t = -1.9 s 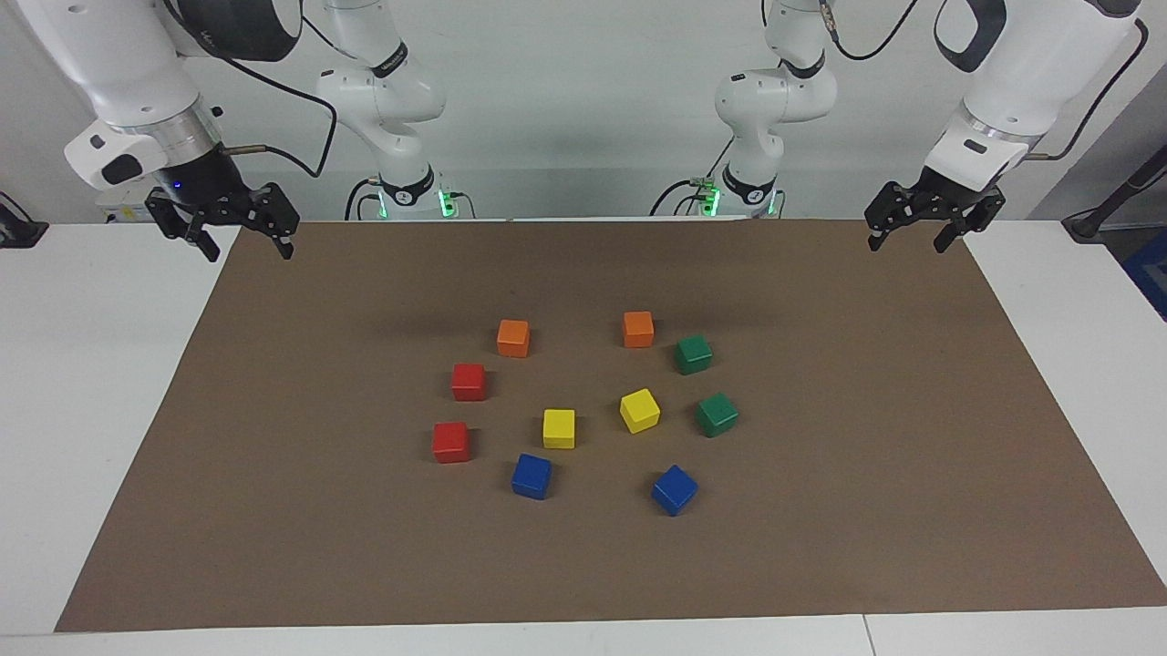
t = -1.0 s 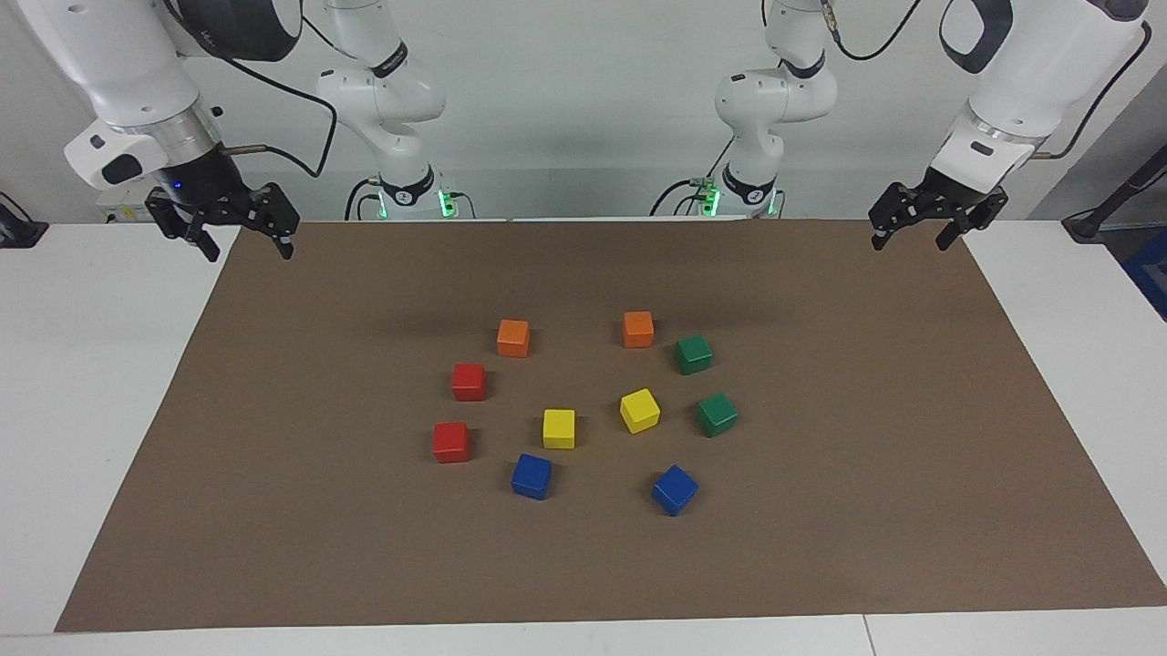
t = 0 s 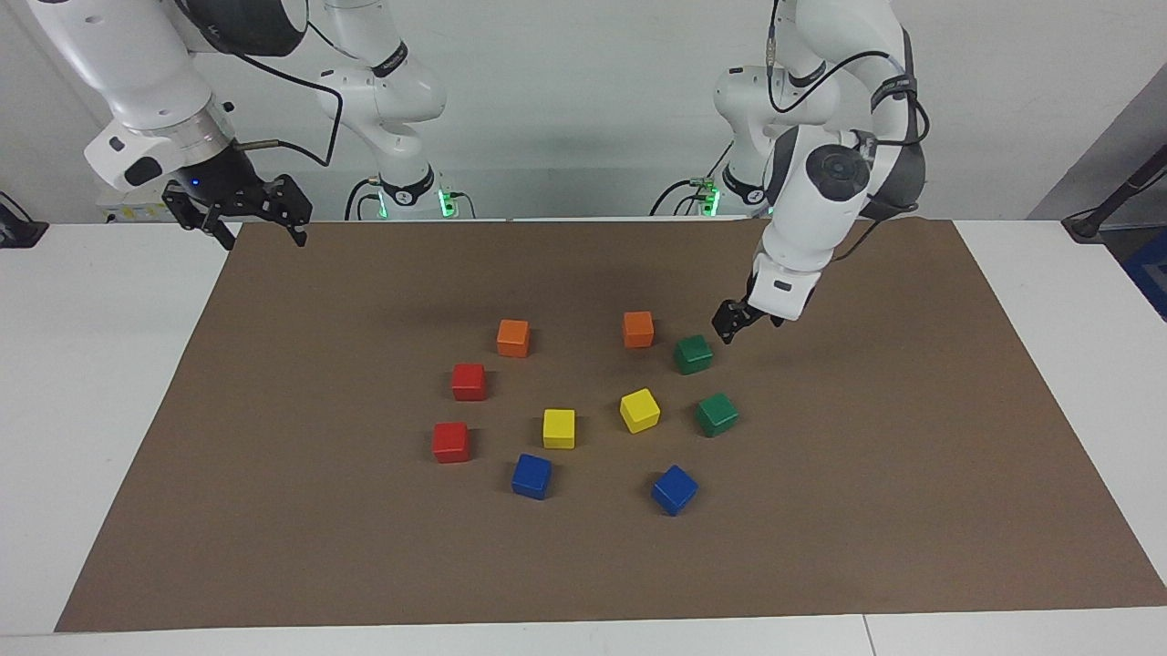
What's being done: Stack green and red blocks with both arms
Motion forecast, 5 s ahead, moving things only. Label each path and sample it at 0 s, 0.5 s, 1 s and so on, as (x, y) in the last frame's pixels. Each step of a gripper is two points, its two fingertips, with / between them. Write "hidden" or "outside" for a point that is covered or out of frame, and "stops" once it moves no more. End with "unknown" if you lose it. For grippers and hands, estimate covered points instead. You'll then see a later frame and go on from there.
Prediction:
green block: (693, 355) (693, 355) (693, 355) (693, 355) (699, 355) (736, 357) (820, 365) (871, 377) (862, 386) stops
robot's left gripper: (728, 341)/(773, 325) (706, 355)/(746, 337) (673, 363)/(714, 346) (676, 365)/(717, 349) (680, 364)/(712, 351) (729, 363)/(754, 352) (850, 359)/(877, 355) (858, 386)/(885, 382) (854, 392)/(880, 387) (847, 393)/(880, 386) (842, 393)/(887, 380)
robot's right gripper: (233, 243)/(300, 240) (273, 247)/(338, 245) (301, 248)/(361, 252) (390, 299)/(446, 304) (406, 358)/(458, 367) (460, 372)/(507, 383) (463, 373)/(511, 383) (454, 372)/(503, 381) (452, 376)/(500, 382) (438, 365)/(488, 372) (441, 369)/(489, 375)

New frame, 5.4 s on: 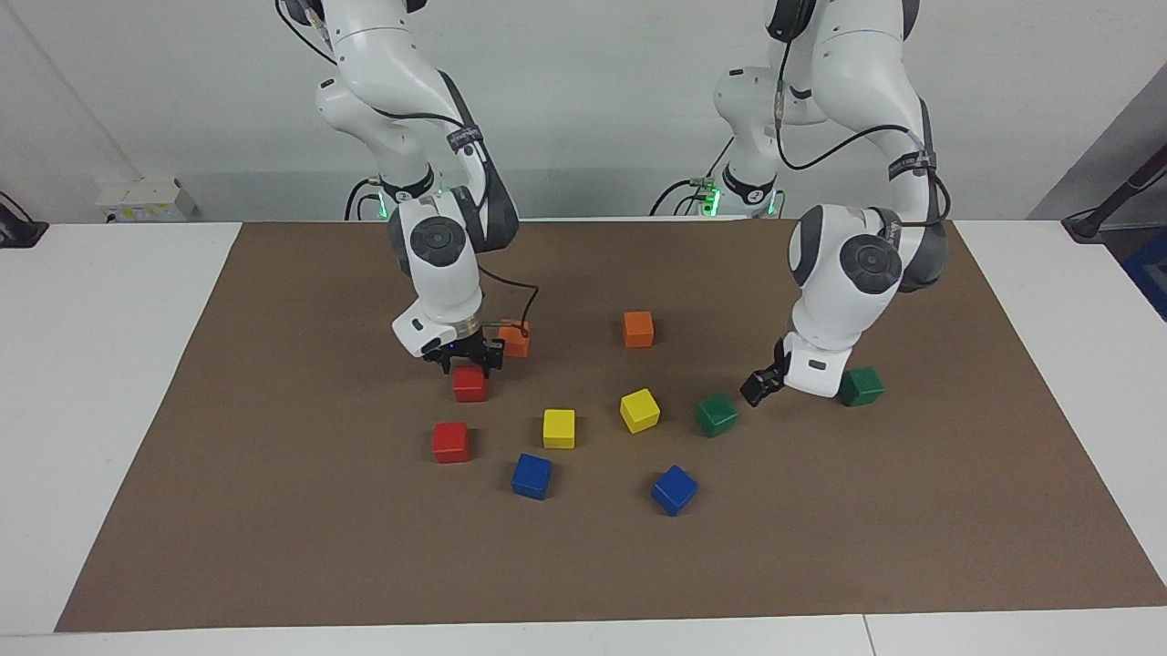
green block: (717, 414) (717, 414) (717, 415) (716, 415) (741, 405) (828, 375) (882, 361) (882, 368) stops
red block: (469, 383) (465, 384) (424, 387) (385, 391) (375, 398) stops
robot's left gripper: (757, 402)/(798, 380) (715, 411)/(753, 386) (707, 427)/(746, 403) (700, 428)/(738, 406) (713, 420)/(736, 406) (826, 371)/(855, 363) (882, 360)/(911, 358) (867, 374)/(895, 370) (864, 373)/(890, 369) (861, 374)/(888, 369) (853, 374)/(898, 366)
robot's right gripper: (448, 371)/(486, 375) (452, 373)/(481, 376) (441, 371)/(470, 374) (366, 382)/(398, 383) (357, 390)/(388, 391) (356, 391)/(387, 392) (353, 392)/(386, 393) (363, 371)/(416, 378) (390, 396)/(444, 405) (413, 422)/(466, 431) (426, 433)/(478, 441)

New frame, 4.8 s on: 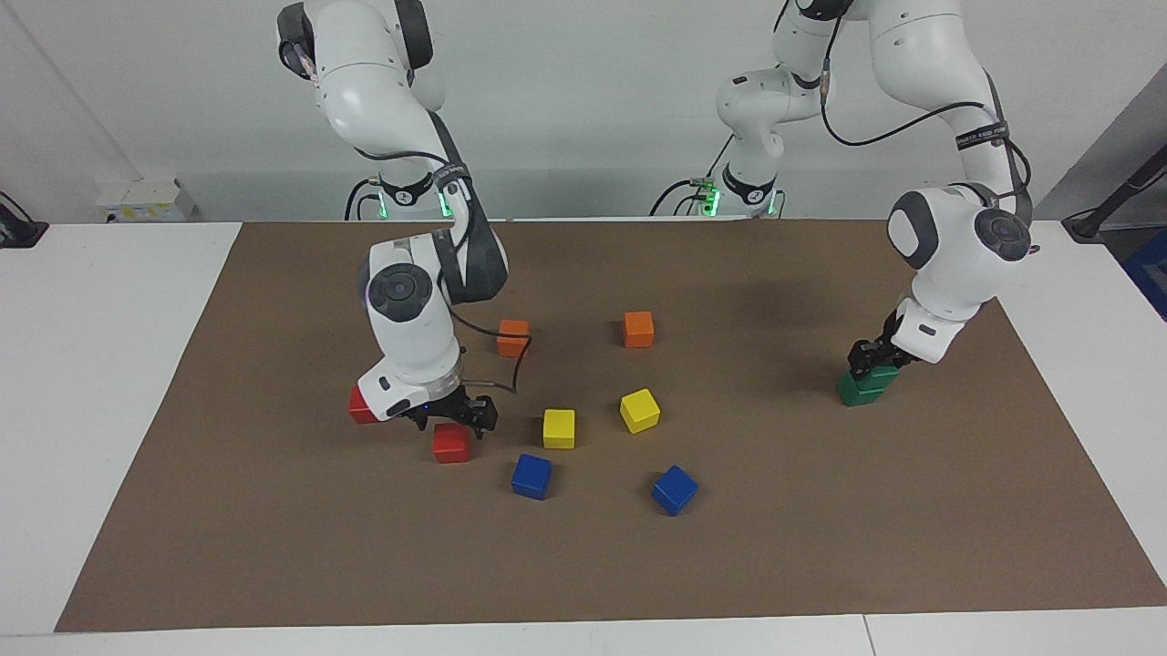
red block: (450, 441) (450, 441) (450, 441) (436, 427) (385, 388) (364, 388) (362, 387) stops
robot's left gripper: (860, 375)/(890, 370) (855, 372)/(900, 364) (874, 324)/(924, 316) (879, 271)/(933, 263) (882, 267)/(938, 261) (874, 268)/(930, 262) stops
robot's right gripper: (425, 426)/(478, 435) (427, 437)/(478, 444) (429, 442)/(473, 447) (434, 435)/(464, 437) (364, 385)/(396, 382) (353, 392)/(384, 387) (348, 392)/(379, 387) (343, 397)/(375, 393) (343, 396)/(375, 393) (333, 392)/(379, 388) (329, 387)/(384, 383)

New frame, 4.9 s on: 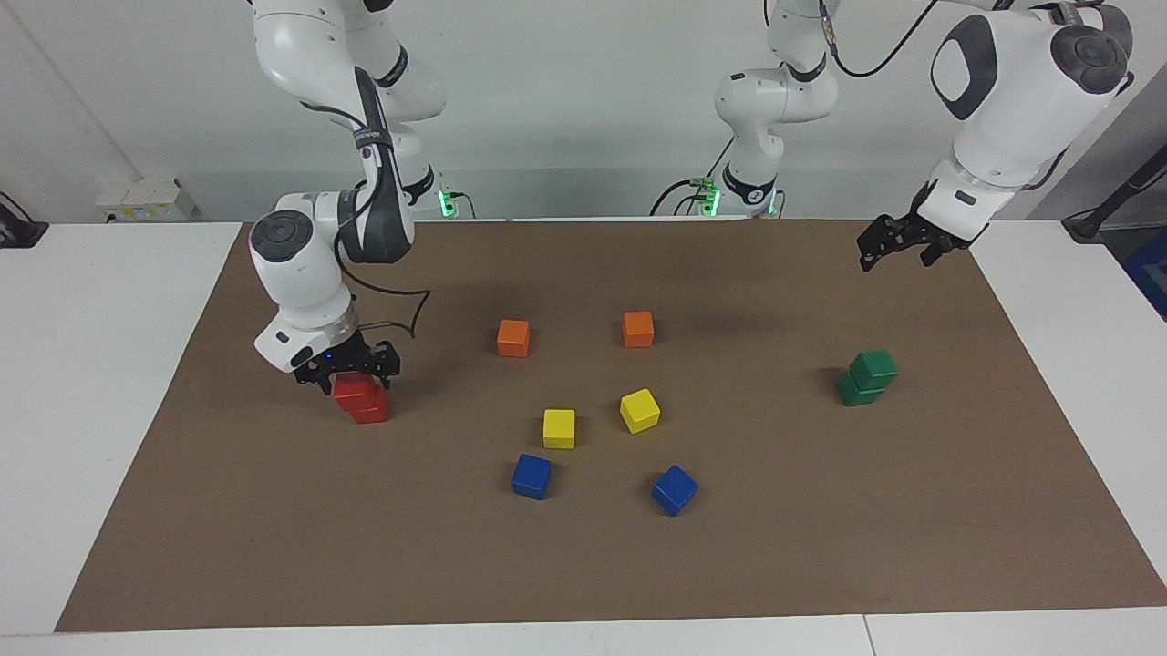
robot's right gripper: (330, 390)/(384, 386) (305, 360)/(365, 355) (272, 301)/(340, 298) (262, 262)/(331, 259) stops

